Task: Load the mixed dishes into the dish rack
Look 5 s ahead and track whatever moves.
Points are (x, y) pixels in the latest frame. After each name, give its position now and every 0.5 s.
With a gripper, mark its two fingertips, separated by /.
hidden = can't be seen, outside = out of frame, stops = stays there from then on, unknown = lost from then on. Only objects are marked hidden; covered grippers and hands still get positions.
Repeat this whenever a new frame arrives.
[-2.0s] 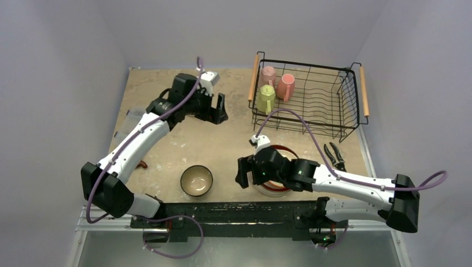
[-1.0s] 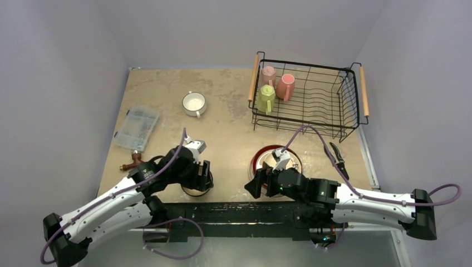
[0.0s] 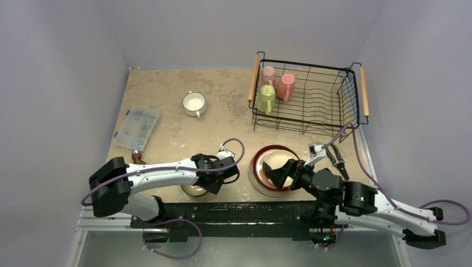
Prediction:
blue bowl with beige interior: (196, 181) (196, 180) (207, 154) (232, 114) (239, 116) (232, 122) (223, 127) stops
left gripper: (207, 189)/(215, 183) (208, 187)/(212, 184) (217, 165)/(221, 162) (233, 120)/(234, 118) (237, 119)/(237, 116) (232, 121)/(233, 118) (222, 125)/(223, 122) (222, 125)/(223, 122) (222, 125)/(223, 122) (222, 125)/(223, 122) (222, 129)/(228, 120)
right gripper: (278, 188)/(265, 173) (294, 184)/(280, 168) (290, 186)/(276, 169) (278, 186)/(265, 170) (252, 181)/(244, 167) (229, 166)/(225, 150) (213, 160)/(208, 138) (214, 146)/(214, 126) (213, 146)/(214, 126) (213, 146)/(213, 130) (215, 146)/(213, 133)

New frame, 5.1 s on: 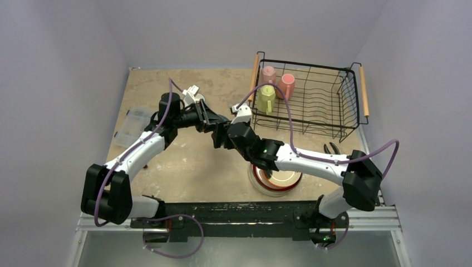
blue bowl with beige interior: (223, 129) (231, 133) (236, 130) (242, 127) (255, 122) (276, 103) (287, 96) (292, 103) (294, 111) stops
left gripper: (222, 130)/(229, 119) (221, 128)/(229, 117) (205, 132)/(218, 116) (188, 131)/(204, 111) (178, 118)/(184, 95) (185, 120)/(191, 102) (186, 120)/(192, 101) (185, 118)/(192, 100) stops
right gripper: (215, 146)/(213, 134) (225, 148)/(225, 135) (233, 144)/(230, 133) (241, 141)/(237, 131) (256, 136)/(251, 127) (274, 118)/(269, 109) (282, 105)/(279, 98) (286, 109)/(282, 103) (285, 114)/(280, 108) (284, 115)/(279, 108) (281, 119)/(272, 112)

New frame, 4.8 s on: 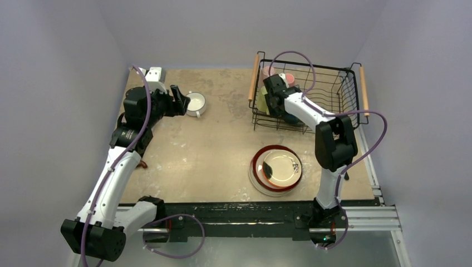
right gripper: (279, 119)/(269, 112) (285, 118)/(278, 112) (292, 118)/(286, 111) (295, 118)/(291, 111) (294, 118)/(289, 111) (292, 118)/(288, 111) (289, 119)/(286, 111) (288, 116)/(285, 109) (289, 112)/(284, 106) (290, 100)/(283, 95) (289, 87)/(279, 82)

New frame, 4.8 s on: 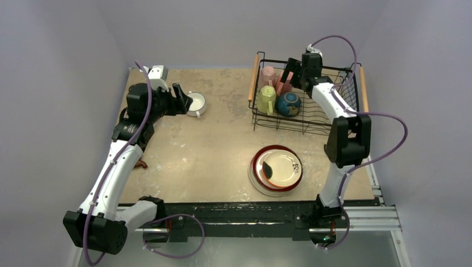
coral pink mug: (284, 83) (283, 84) (284, 83) (287, 82) (290, 81) (317, 87) (327, 102) (330, 117) (332, 121) stops
right gripper: (290, 87)/(281, 81) (286, 88)/(276, 83) (284, 88)/(275, 84) (286, 87)/(277, 82) (289, 86)/(280, 81) (316, 90)/(307, 83) (324, 103)/(316, 95) (327, 117)/(318, 109) (327, 120)/(319, 113) (329, 121)/(321, 113) (329, 124)/(319, 116)

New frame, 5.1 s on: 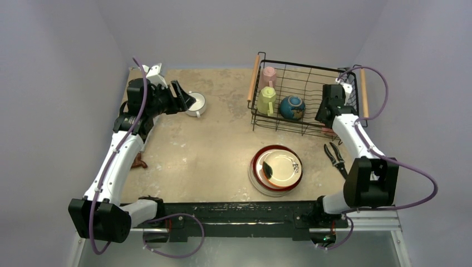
blue bowl with beige interior: (292, 108) (293, 108) (295, 109) (295, 109) (293, 100) (293, 96) stops
left gripper: (187, 111)/(196, 100) (187, 111)/(196, 100) (187, 111)/(197, 100) (187, 111)/(197, 100) (187, 111)/(197, 100) (187, 110)/(198, 101) (190, 112)/(201, 105) (196, 115)/(204, 110) (198, 113)/(205, 108) (199, 109)/(207, 106) (201, 109)/(206, 107)
right gripper: (327, 126)/(316, 119) (323, 125)/(312, 118) (309, 124)/(300, 117) (300, 122)/(292, 116) (292, 111)/(285, 106) (296, 117)/(287, 112) (306, 132)/(294, 125) (313, 145)/(299, 136) (306, 145)/(292, 136) (303, 146)/(289, 136) (301, 149)/(288, 138)

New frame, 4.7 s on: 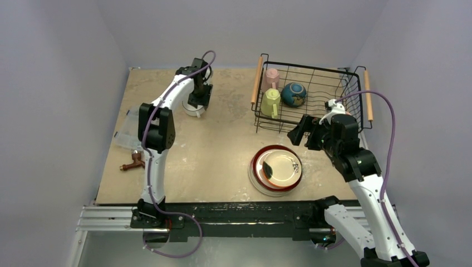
white two-handled cup: (194, 104) (193, 108) (188, 90) (203, 90) (215, 90) (221, 91) (226, 94) (230, 96) (233, 97) (237, 99) (254, 99)
left gripper: (200, 108)/(207, 105) (201, 110)/(205, 108) (196, 97)/(200, 94) (210, 99)/(213, 96) (220, 101)/(222, 98) (224, 103)/(226, 100) (228, 106)/(230, 103) (231, 108)/(233, 105) (233, 108)/(234, 104) (234, 108)/(233, 101) (231, 106)/(223, 92)
right gripper: (301, 146)/(288, 136) (300, 151)/(289, 140) (297, 153)/(285, 142) (272, 148)/(258, 139) (235, 137)/(228, 128) (225, 127)/(222, 120) (226, 122)/(226, 115) (229, 119)/(229, 112) (230, 118)/(230, 113) (231, 118)/(231, 114) (247, 116)/(247, 113)

